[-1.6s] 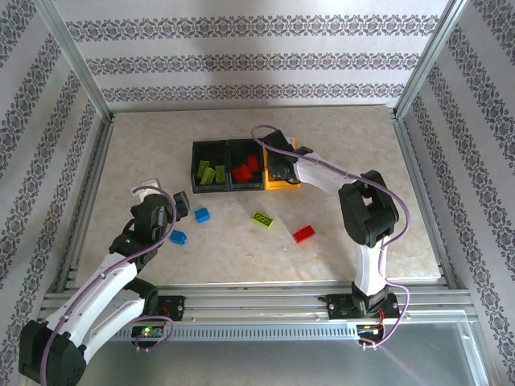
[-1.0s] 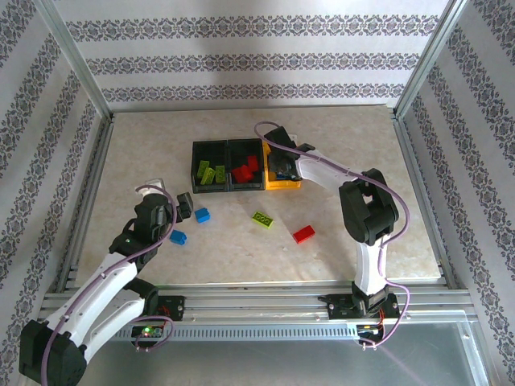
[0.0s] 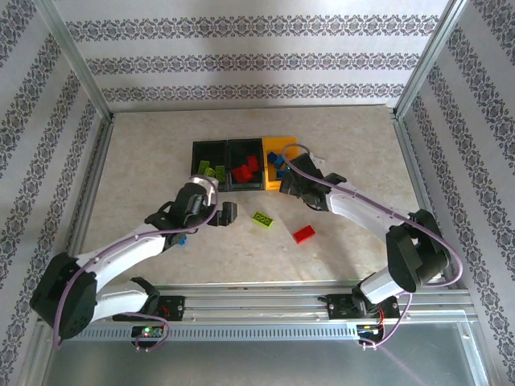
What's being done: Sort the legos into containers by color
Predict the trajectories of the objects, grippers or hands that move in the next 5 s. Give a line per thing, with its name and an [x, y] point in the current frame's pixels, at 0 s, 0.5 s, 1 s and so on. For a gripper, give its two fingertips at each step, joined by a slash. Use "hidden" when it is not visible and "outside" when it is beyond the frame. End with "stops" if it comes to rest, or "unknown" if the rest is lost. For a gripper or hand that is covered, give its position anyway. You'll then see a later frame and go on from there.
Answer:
lime green lego brick: [262, 220] hidden hidden hidden hidden hidden hidden hidden hidden hidden [212, 158]
robot's left gripper: [208, 202]/[234, 207] [246, 211]/[270, 223] [248, 214]/[271, 227] [250, 216]/[267, 225] [245, 212]/[261, 220] [218, 186]/[237, 191] [197, 164]/[216, 165] [200, 154]/[218, 156] [200, 156]/[220, 158] [190, 152]/[215, 153] [177, 154]/[208, 154]
robot's right gripper: [289, 183]/[316, 190] [304, 193]/[332, 203] [310, 197]/[338, 209] [311, 203]/[338, 215] [303, 210]/[330, 221] [298, 218]/[325, 228] [295, 221]/[322, 231] [294, 224]/[321, 234] [293, 227]/[320, 238] [293, 230]/[317, 240] [290, 227]/[307, 234]

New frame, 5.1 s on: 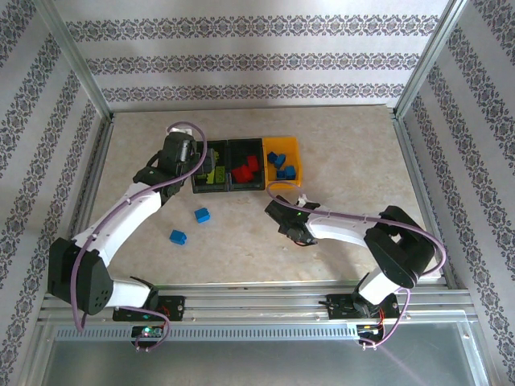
red lego brick: hidden [291, 229] hidden hidden hidden [253, 176] stops
robot's left gripper: [176, 155]/[206, 155] [168, 165]/[198, 162] [156, 192]/[186, 187] [154, 208]/[183, 201] [160, 221]/[188, 215] [164, 232]/[191, 226] [165, 242]/[191, 236] [171, 243]/[190, 238] [173, 241]/[191, 236] [181, 228]/[198, 224] [183, 233]/[192, 231]
robot's right gripper: [290, 227]/[304, 232] [290, 226]/[297, 229] [258, 192]/[265, 192] [248, 162]/[255, 162] [242, 155]/[253, 154] [240, 156]/[255, 154] [244, 151]/[266, 150] [243, 153]/[266, 151] [243, 153]/[266, 152] [244, 155]/[267, 154] [246, 155]/[271, 154]

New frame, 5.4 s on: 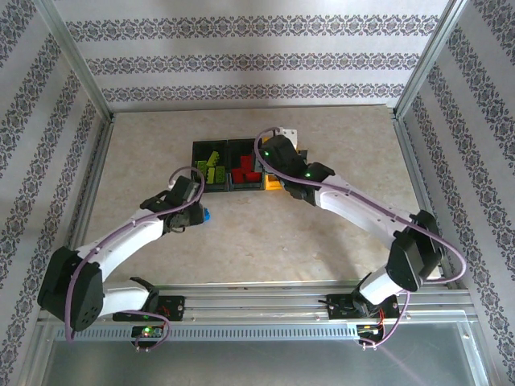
robot's left gripper: [189, 216]/[198, 214] [235, 171]/[243, 171] [274, 145]/[281, 146] [273, 147]/[288, 150] [241, 133]/[264, 136] [147, 165]/[176, 154] [115, 192]/[141, 176] [115, 196]/[141, 178] stops
robot's right gripper: [260, 154]/[291, 155] [296, 160]/[328, 167] [321, 170]/[352, 181] [316, 174]/[347, 184] [299, 179]/[330, 185] [240, 191]/[266, 188] [201, 212]/[224, 204] [193, 218]/[212, 210] [203, 217]/[213, 213] [234, 185]/[245, 182] [271, 167]/[282, 167]

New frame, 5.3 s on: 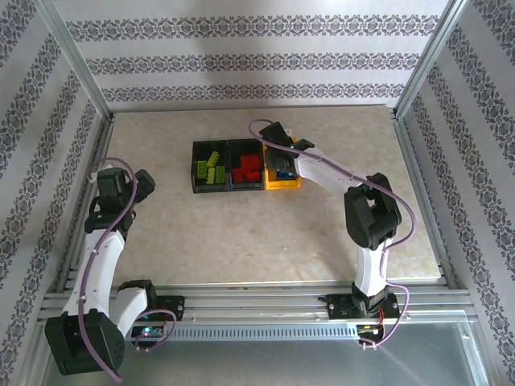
robot's left gripper: [118, 196]/[143, 178] [119, 198]/[144, 180] [119, 199]/[144, 181] [122, 200]/[146, 183] [127, 193]/[153, 182] [143, 187]/[171, 184] [153, 182]/[181, 183] [147, 182]/[174, 181] stops
robot's right gripper: [275, 160]/[285, 160] [272, 155]/[286, 155] [274, 153]/[292, 153] [299, 164]/[329, 166] [337, 173]/[368, 181] [341, 185]/[372, 188] [344, 181]/[374, 185] [340, 180]/[370, 184] [340, 176]/[370, 179] [340, 175]/[368, 178] [333, 174]/[360, 174]

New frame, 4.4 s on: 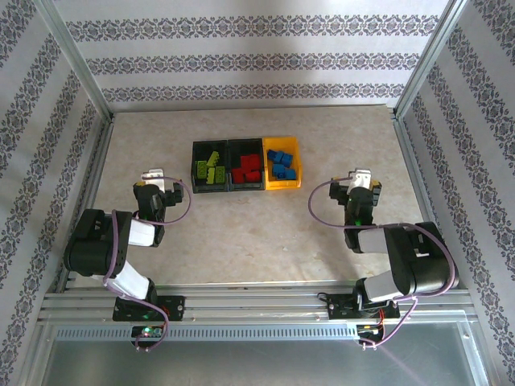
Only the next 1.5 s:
robot's right gripper: [340, 178]/[369, 181] [335, 174]/[362, 174] stops

